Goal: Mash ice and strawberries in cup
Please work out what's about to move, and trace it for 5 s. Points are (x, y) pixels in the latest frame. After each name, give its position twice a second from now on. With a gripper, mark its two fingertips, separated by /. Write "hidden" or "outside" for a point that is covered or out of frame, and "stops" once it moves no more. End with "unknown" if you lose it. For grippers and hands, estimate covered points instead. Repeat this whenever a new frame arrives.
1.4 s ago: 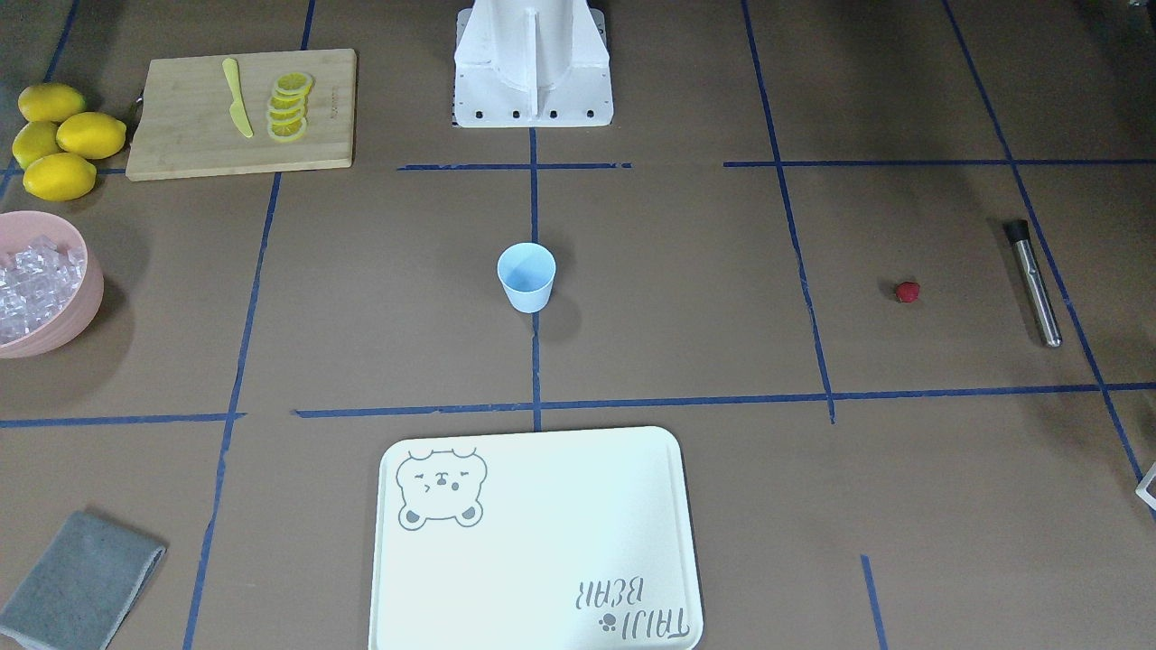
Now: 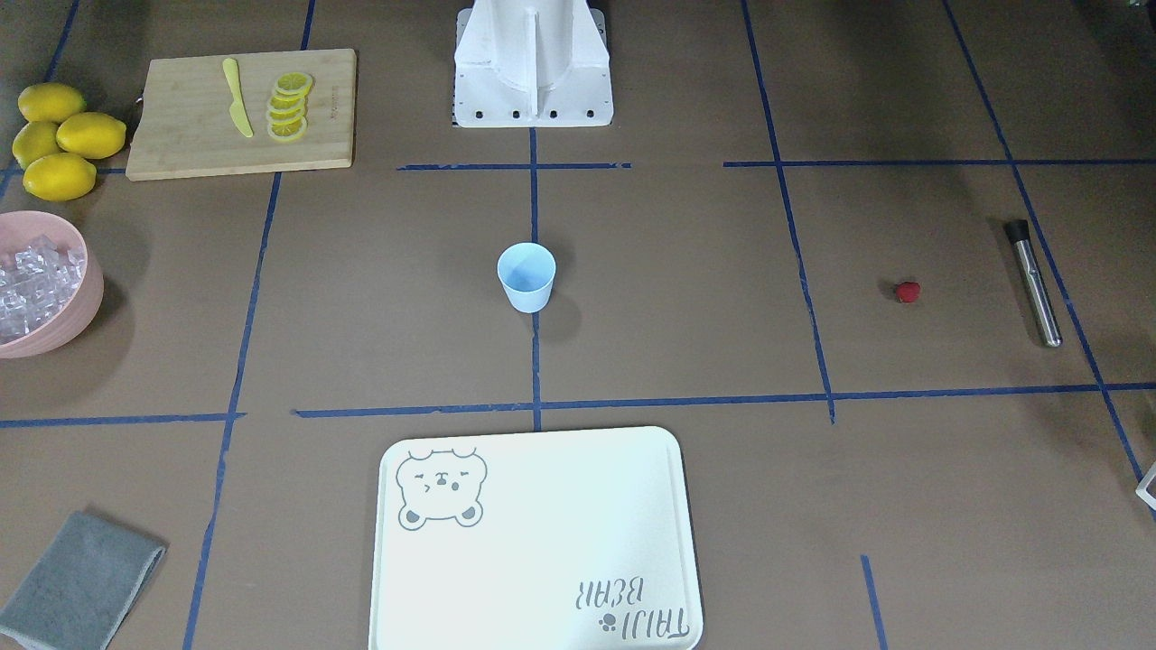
robot's right gripper: outside outside outside outside (10, 268)/outside stops

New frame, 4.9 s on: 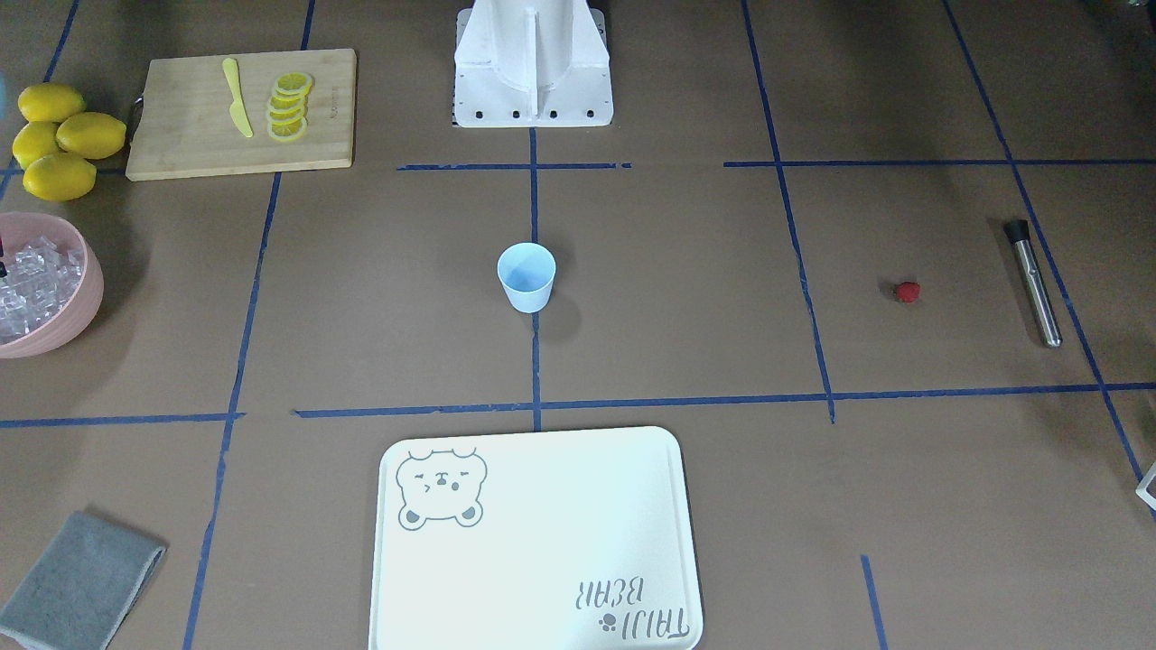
clear ice cube: (4, 276) (18, 269) (31, 262) (45, 255) (250, 247) (447, 244) (512, 262) (518, 270) (524, 278) stops
robot's right gripper: (9, 271)/outside outside outside (42, 250)/(22, 255) (284, 241)/(265, 244) (473, 239)/(456, 239) (525, 254)/(508, 254) (532, 253)/(517, 253) (535, 252)/(519, 253) (545, 251)/(509, 252) (554, 249)/(500, 249)

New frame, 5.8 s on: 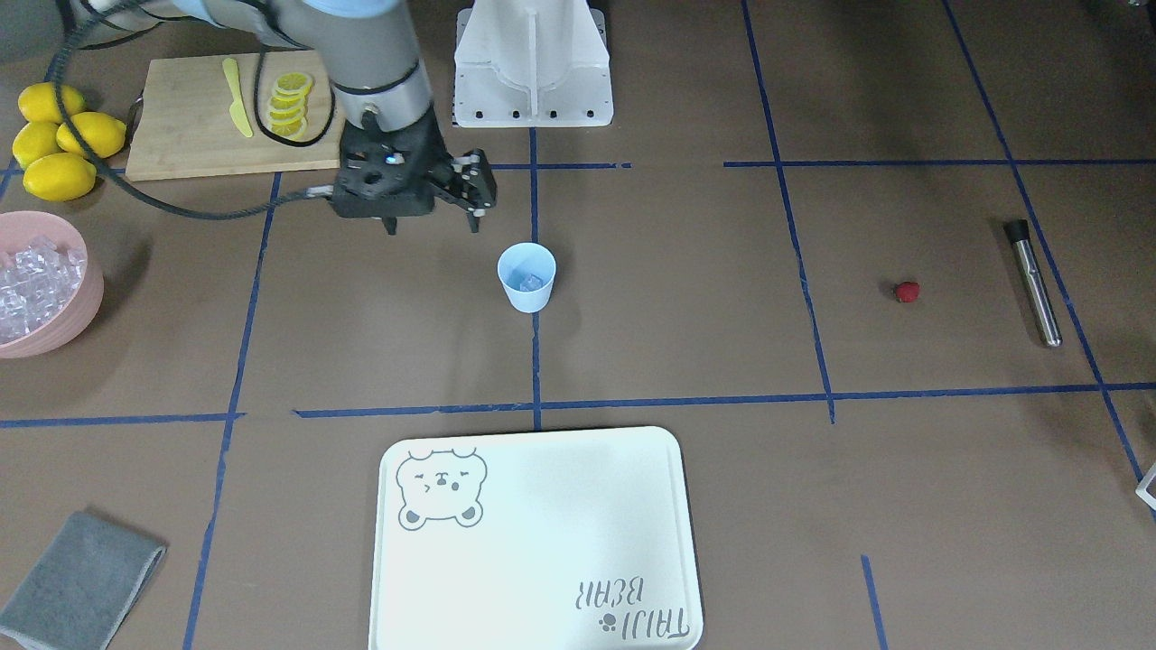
robot's right gripper: (476, 230)/(401, 233) (291, 187)/(211, 195) (97, 184)/(15, 200) (25, 196)/outside (32, 228)/outside (53, 239)/outside (57, 252)/outside (54, 254)/(4, 263) stops

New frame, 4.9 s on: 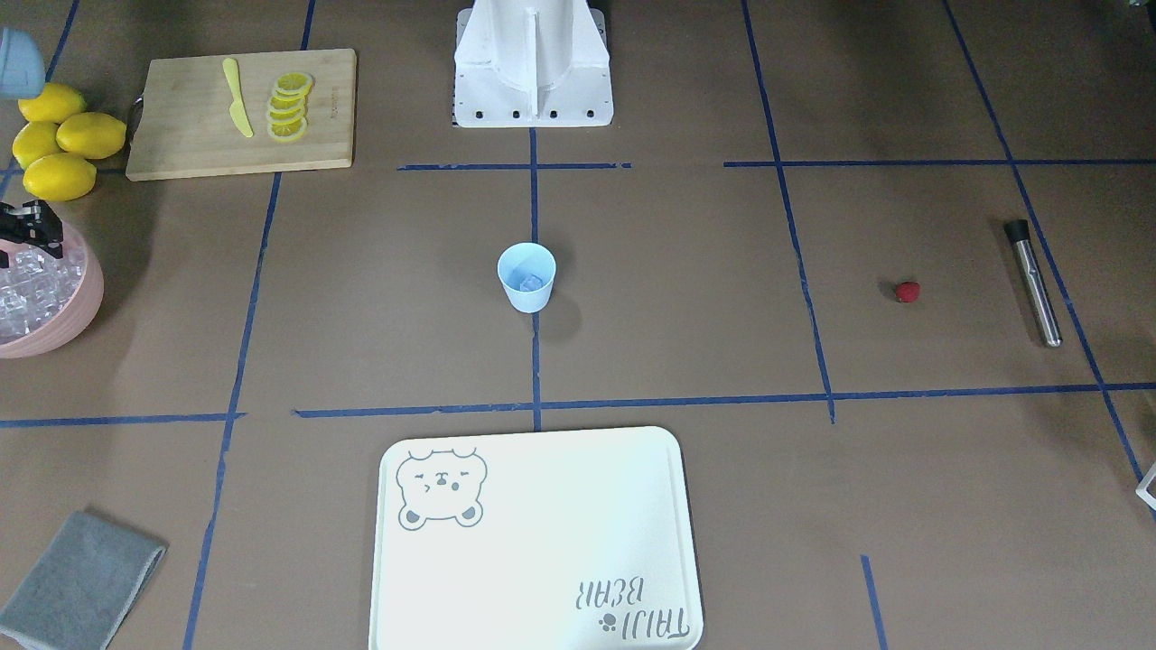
clear ice cube: (27, 264) (25, 263) (22, 262) (26, 260) (87, 256) (257, 250) (427, 243) (515, 248) (523, 264) (531, 279) (531, 281)
robot's right gripper: (61, 254)/(12, 263) (60, 255)/(15, 264) (48, 260)/(31, 263) (27, 247)/(8, 250) (106, 266)/(86, 270) (368, 242)/(350, 244) (505, 232)/(489, 232) (528, 243)/(513, 243) (532, 247)/(517, 247) (540, 247)/(508, 248) (554, 245)/(493, 246)

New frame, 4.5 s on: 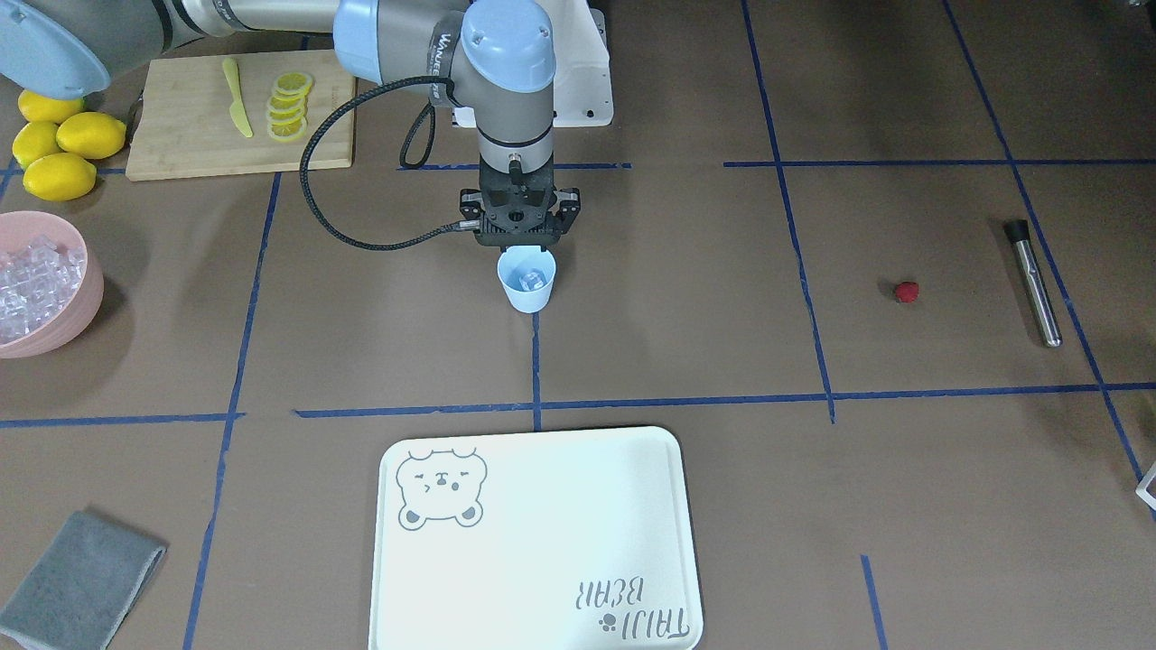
robot's right gripper: (541, 247)/(507, 248) (555, 245)/(492, 246) (543, 247)/(473, 248) (367, 216)/(290, 223) (155, 220)/(76, 230) (62, 248)/outside (43, 267)/outside (46, 288)/outside (44, 290)/outside (38, 293)/outside (42, 294)/outside

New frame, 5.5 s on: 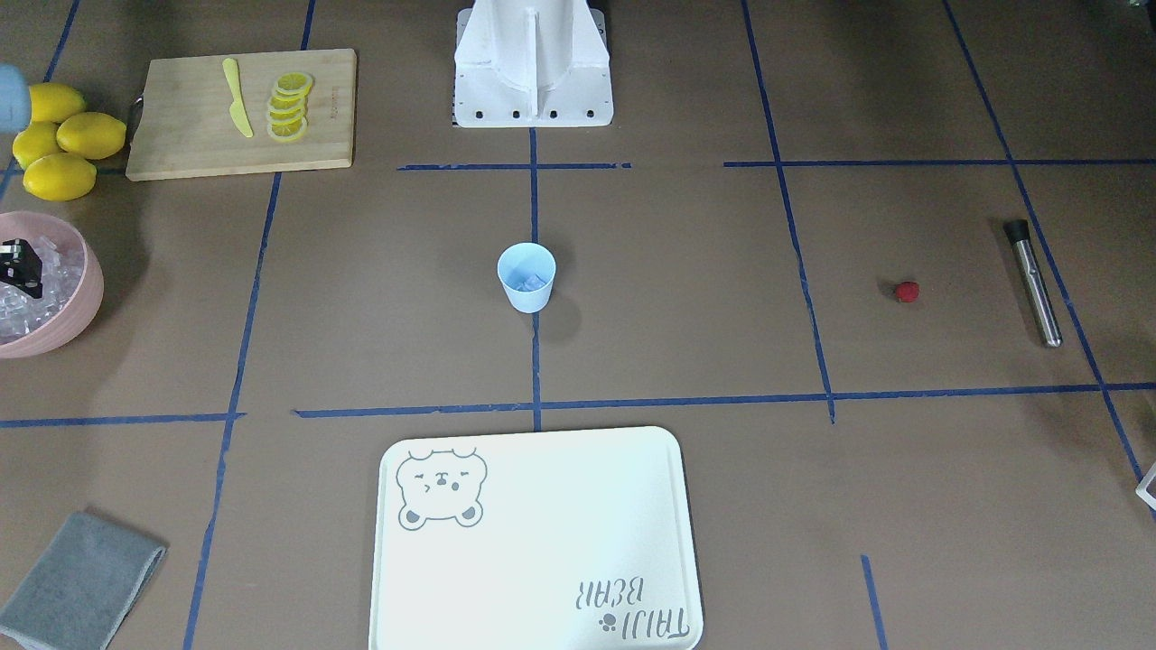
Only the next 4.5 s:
clear ice cube: (18, 298) (14, 292) (53, 281) (194, 263) (334, 244) (446, 241) (522, 255) (522, 263) (522, 272) (522, 278)
robot's right gripper: (43, 293)/outside (30, 293)/(12, 295) (27, 274)/(8, 277) (83, 251)/(63, 255) (307, 237)/(288, 239) (487, 227)/(469, 228) (529, 244)/(512, 244) (532, 243)/(516, 243) (537, 242)/(513, 243) (558, 237)/(492, 238)

